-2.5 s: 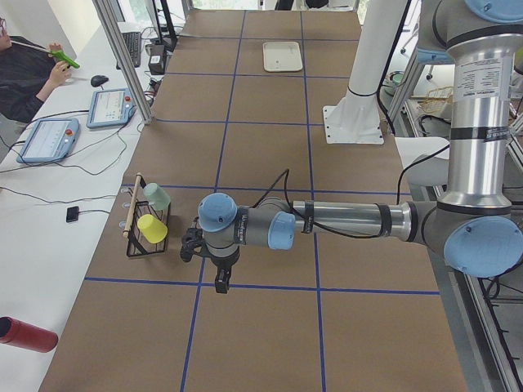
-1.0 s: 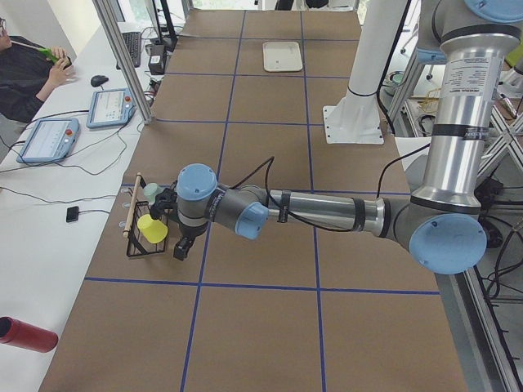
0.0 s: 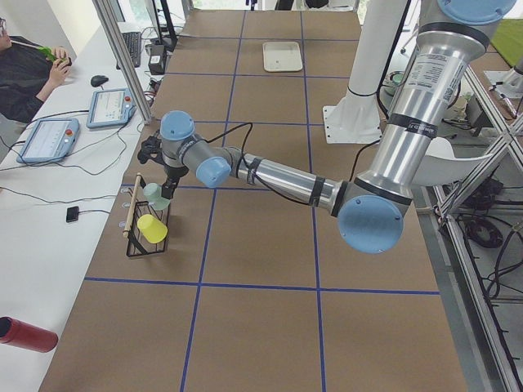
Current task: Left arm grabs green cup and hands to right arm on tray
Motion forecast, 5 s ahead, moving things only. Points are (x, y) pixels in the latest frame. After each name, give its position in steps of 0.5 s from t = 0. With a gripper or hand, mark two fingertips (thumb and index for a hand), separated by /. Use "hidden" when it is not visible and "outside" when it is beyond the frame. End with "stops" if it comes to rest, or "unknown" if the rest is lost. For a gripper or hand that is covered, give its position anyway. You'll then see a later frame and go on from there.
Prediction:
robot's left gripper: (169, 195)/(181, 174) (159, 189)/(165, 169) (155, 197)/(161, 178) (150, 201)/(157, 183) (146, 200)/(154, 181) (147, 199)/(155, 180) (149, 201)/(156, 183) (149, 202)/(156, 185) (150, 201)/(156, 188) (146, 198)/(151, 185) (143, 191)/(149, 178)

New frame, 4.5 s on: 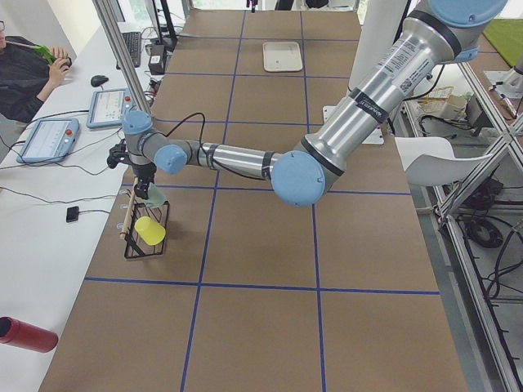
pale green cup: (154, 195) (154, 189) (154, 180) (154, 171) (154, 162) (166, 141) hidden hidden hidden hidden hidden
robot's left gripper: (145, 198)/(151, 185) (143, 191)/(149, 178) (148, 186)/(153, 172) (138, 179)/(144, 164) (145, 167)/(149, 151) (165, 148)/(166, 133) (185, 133)/(184, 117) (191, 125)/(190, 110) (200, 115)/(198, 100) (213, 96)/(210, 80) (224, 79)/(220, 64)
robot's right gripper: (253, 15)/(248, 11) (253, 15)/(248, 11) (253, 15)/(248, 11) (253, 15)/(248, 11) (254, 16)/(249, 13) (246, 16)/(243, 15) (240, 14)/(239, 16) (233, 23)/(235, 23) (239, 44)/(242, 47) (251, 49)/(253, 56) (259, 43)/(262, 56)

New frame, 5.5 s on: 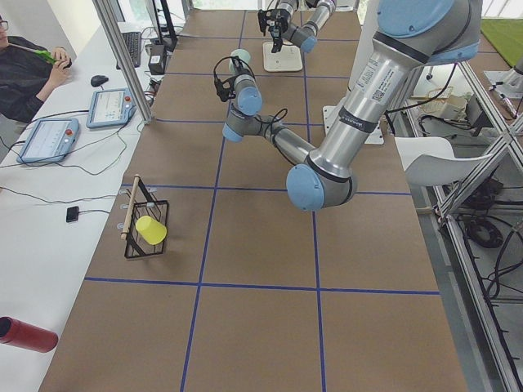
pale green cup: (240, 59) (245, 58) (249, 58) (253, 57) (257, 57) (262, 58) (264, 58) (263, 59) (264, 58) (264, 57) (260, 54)
robot's left gripper: (240, 72)/(235, 58) (246, 70)/(241, 56) (249, 70)/(243, 56) (253, 71)/(247, 58) (259, 71)/(254, 57) (265, 72)/(259, 58) (268, 72)/(263, 59) (271, 73)/(266, 60) (274, 69)/(269, 55) (275, 69)/(270, 55) (276, 74)/(268, 54)
robot's right gripper: (270, 33)/(273, 53) (268, 33)/(271, 51) (265, 36)/(267, 54) (261, 39)/(264, 56) (258, 41)/(261, 58) (257, 43)/(260, 57) (257, 47)/(259, 55) (257, 47)/(259, 55) (257, 50)/(258, 57) (259, 51)/(260, 54) (261, 51)/(261, 52)

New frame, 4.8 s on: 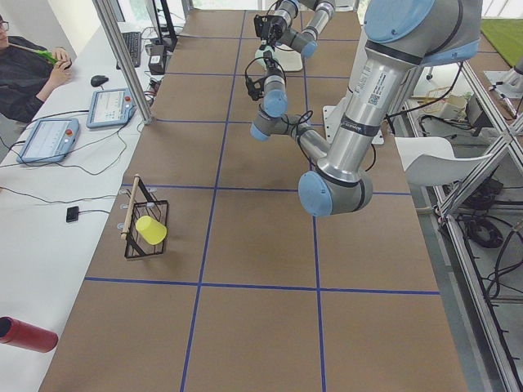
pale green cup: (265, 56) (253, 50) (241, 44) (235, 38) (246, 32) (256, 26) (261, 29) (265, 34) (268, 39) (270, 41) (271, 42)
robot's left gripper: (275, 72)/(269, 54) (276, 75)/(269, 55) (267, 94)/(262, 73) (253, 134)/(252, 111) (245, 167)/(249, 144) (249, 211)/(260, 191) (259, 226)/(272, 205) (262, 230)/(273, 207) (274, 247)/(283, 223) (255, 263)/(266, 238) (234, 267)/(247, 239)
robot's right gripper: (261, 51)/(261, 52) (256, 50)/(256, 51) (231, 44)/(231, 44) (231, 33)/(231, 34) (247, 29)/(247, 28) (256, 27)/(255, 26) (258, 34)/(258, 34) (264, 41)/(264, 41) (267, 42)/(267, 41) (266, 42)/(266, 42) (269, 48)/(269, 48)

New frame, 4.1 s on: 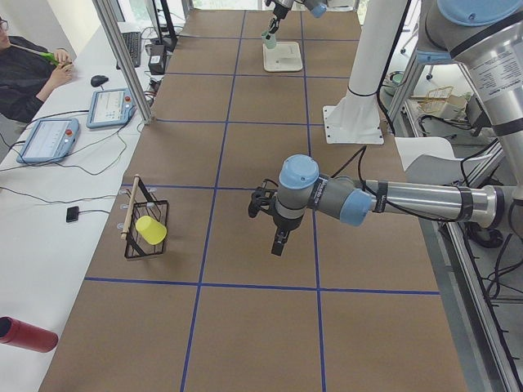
pale green cup: (269, 40) (270, 41) (271, 42) (273, 44) (274, 46) (276, 48) (277, 52) stops
hand on the left: (57, 55)/(65, 60) (57, 55)/(65, 60) (57, 55)/(65, 60) (57, 55)/(65, 60) (57, 55)/(65, 60) (57, 55)/(65, 60) (57, 55)/(65, 60) (56, 55)/(64, 59) (55, 55)/(63, 59) (50, 53)/(58, 56) (42, 49)/(49, 51)
robot's left gripper: (276, 251)/(284, 227) (247, 267)/(258, 240) (234, 266)/(246, 238) (233, 266)/(245, 238) stops
robot's right gripper: (267, 42)/(267, 41) (267, 42)/(266, 42) (270, 49)/(270, 49) (271, 44)/(271, 44) (274, 48)/(274, 48) (276, 51)/(276, 51) (277, 53)/(277, 52) (279, 57)/(276, 50) (281, 56)/(277, 48) (275, 48)/(271, 40) (268, 29)/(264, 22)

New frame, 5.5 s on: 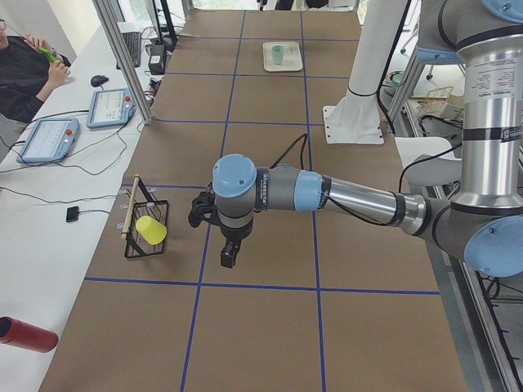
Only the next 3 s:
green-handled reacher stick: (31, 42) (36, 39) (41, 35) (45, 32) (47, 31) stops
hand on the left: (34, 45)/(42, 47) (39, 44)/(47, 46) (44, 43)/(52, 45) (48, 42)/(56, 45) (47, 39)/(54, 43) stops
robot's left gripper: (231, 263)/(242, 234) (234, 269)/(245, 240) (236, 272)/(246, 243) (233, 272)/(244, 243) (221, 263)/(230, 234) stops
robot's right gripper: (261, 14)/(259, 6) (264, 4)/outside (272, 6)/outside stops

